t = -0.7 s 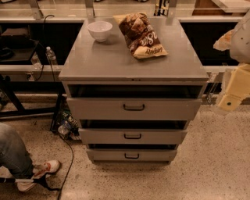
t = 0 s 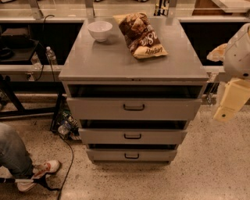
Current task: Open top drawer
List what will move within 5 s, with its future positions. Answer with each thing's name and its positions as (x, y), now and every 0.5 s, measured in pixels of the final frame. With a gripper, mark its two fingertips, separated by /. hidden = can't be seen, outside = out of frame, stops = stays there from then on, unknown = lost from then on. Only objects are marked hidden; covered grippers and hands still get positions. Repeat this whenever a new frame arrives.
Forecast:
robot gripper with yellow fingers: (207, 58)/(216, 119) (191, 80)/(198, 139) (186, 84)/(191, 143) (181, 84)/(183, 140) (174, 86)/(176, 137) (169, 89)/(170, 134) (172, 93)/(171, 135) (173, 92)/(171, 132) (172, 94)/(171, 131) (173, 98)/(173, 128) (177, 104)/(176, 121)

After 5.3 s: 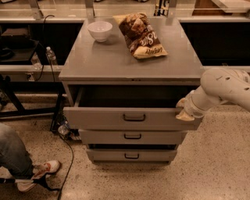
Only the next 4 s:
grey drawer with black handle: (134, 108) (134, 109) (134, 112) (134, 116) (133, 120) stops
robot gripper with yellow fingers: (177, 105)/(177, 117) (177, 108)/(177, 119) (180, 116)/(180, 125) (183, 123)/(183, 132) (187, 130)/(186, 139) (189, 134)/(189, 145) (189, 131)/(188, 149) (189, 129)/(188, 153) (191, 117)/(192, 166)

